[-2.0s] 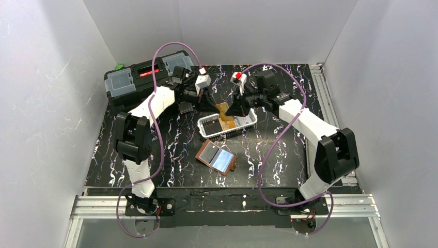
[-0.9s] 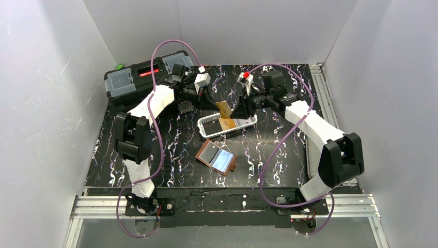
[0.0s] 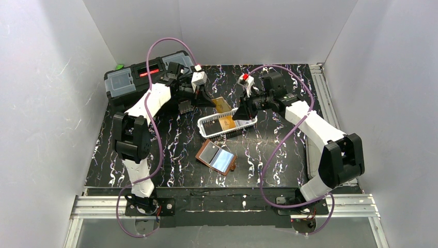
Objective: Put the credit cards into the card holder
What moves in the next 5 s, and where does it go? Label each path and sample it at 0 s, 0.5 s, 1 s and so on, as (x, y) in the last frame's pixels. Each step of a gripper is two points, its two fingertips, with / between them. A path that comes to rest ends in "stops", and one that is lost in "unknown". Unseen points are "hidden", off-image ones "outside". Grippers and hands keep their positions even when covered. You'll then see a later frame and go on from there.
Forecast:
orange credit card: (222, 105) (220, 107) (219, 110) (219, 112) (219, 113) (221, 113) (222, 113) (219, 114) (223, 109) (225, 105) (225, 105)

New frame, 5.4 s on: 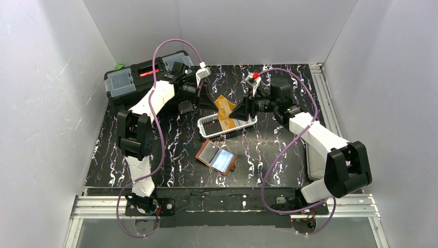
orange credit card: (225, 105) (226, 106) (226, 106) (224, 113) (224, 120) (228, 121) (223, 164) (224, 169) (227, 165) (231, 165) (234, 164)
left gripper: (219, 108)/(218, 110) (220, 109)/(218, 111) (220, 110)/(219, 112) (220, 116)/(218, 118) (220, 121)/(217, 122) (203, 137)/(200, 142) (197, 151)/(194, 158) (199, 142)/(197, 152) (204, 146)/(200, 155) (203, 166)/(199, 174) (206, 157)/(200, 167)
right gripper: (229, 115)/(231, 119) (227, 116)/(229, 120) (225, 115)/(228, 118) (225, 120)/(227, 123) (225, 124)/(227, 126) (229, 125)/(231, 128) (225, 166)/(227, 169) (225, 171)/(227, 173) (228, 167)/(230, 169) (232, 167)/(234, 169) (235, 168)/(237, 170)

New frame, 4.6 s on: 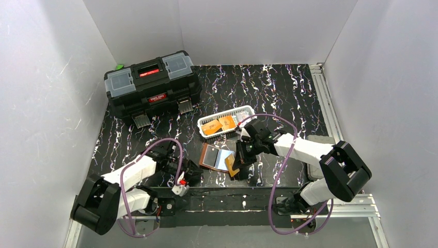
orange credit card: (232, 164) (235, 164) (238, 163) (238, 163) (239, 163) (241, 165) (240, 166) (237, 163) (231, 155) (225, 151) (223, 155)
left gripper: (203, 171)/(198, 178) (207, 153)/(200, 164) (209, 155)/(202, 166) (208, 161)/(203, 170) (207, 167)/(203, 173) (207, 163)/(204, 171) (208, 152)/(202, 161) (206, 154)/(202, 161) (206, 154)/(202, 161) (207, 151)/(202, 160) (202, 142)/(198, 148)
right gripper: (233, 167)/(235, 169) (236, 168)/(238, 170) (239, 165)/(241, 167) (239, 165)/(241, 167) (239, 165)/(242, 167) (240, 167)/(242, 169) (240, 168)/(242, 170) (237, 165)/(239, 167) (231, 157)/(233, 159) (225, 154)/(227, 156) (224, 157)/(226, 159)

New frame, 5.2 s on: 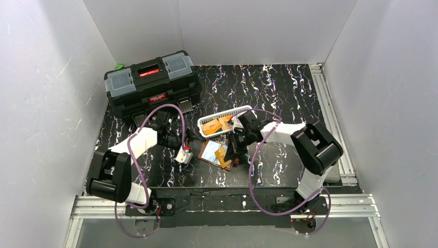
orange credit card: (223, 157) (226, 163) (227, 164) (228, 164) (228, 164) (229, 164) (231, 157) (237, 143) (242, 121) (242, 112) (240, 108)
brown card holder with blue sleeves: (216, 154) (218, 153) (219, 154) (219, 154) (220, 156) (221, 158) (223, 154) (228, 142) (234, 122) (235, 117) (234, 116)
left gripper: (201, 138)/(196, 143) (204, 143)/(199, 150) (207, 145)/(203, 150) (209, 148)/(206, 150) (212, 153)/(208, 155) (214, 157)/(210, 158) (216, 151)/(213, 153) (221, 139)/(218, 141) (224, 122)/(222, 125) (224, 118)/(222, 121) (223, 118)/(222, 121)
right gripper: (224, 159)/(226, 161) (227, 166)/(229, 168) (228, 166)/(230, 168) (229, 166)/(231, 168) (229, 165)/(231, 167) (230, 165)/(232, 167) (231, 159)/(233, 162) (236, 146)/(238, 149) (240, 126)/(241, 129) (239, 117)/(240, 120) (237, 114)/(238, 117)

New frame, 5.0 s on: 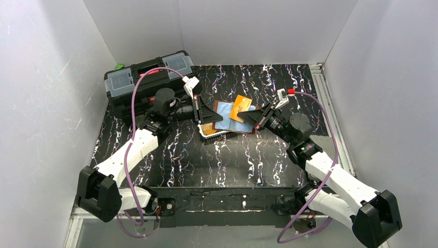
orange credit card: (240, 108) (240, 112) (236, 114) (233, 115) (231, 115) (229, 114) (228, 113) (225, 113) (221, 113) (219, 114) (216, 119)
brown card holder with blue sleeves: (234, 116) (235, 116) (234, 115) (234, 114) (233, 114) (232, 114) (231, 113) (228, 113) (226, 113) (224, 116) (222, 123)
left gripper: (223, 118)/(222, 121) (223, 117)/(221, 120) (223, 116)/(221, 119) (222, 115)/(221, 118) (222, 114)/(220, 117) (222, 114)/(220, 117) (222, 114)/(220, 117) (222, 113)/(220, 116) (221, 113)/(219, 116) (220, 118)/(218, 121) (218, 127)/(216, 130)
right gripper: (237, 114)/(238, 116) (236, 117)/(238, 120) (233, 119)/(235, 122) (231, 120)/(232, 123) (228, 120)/(230, 123) (226, 121)/(227, 124) (223, 122)/(225, 125) (220, 122)/(222, 125) (216, 123)/(218, 126) (214, 126)/(216, 129) (216, 131)/(219, 134)

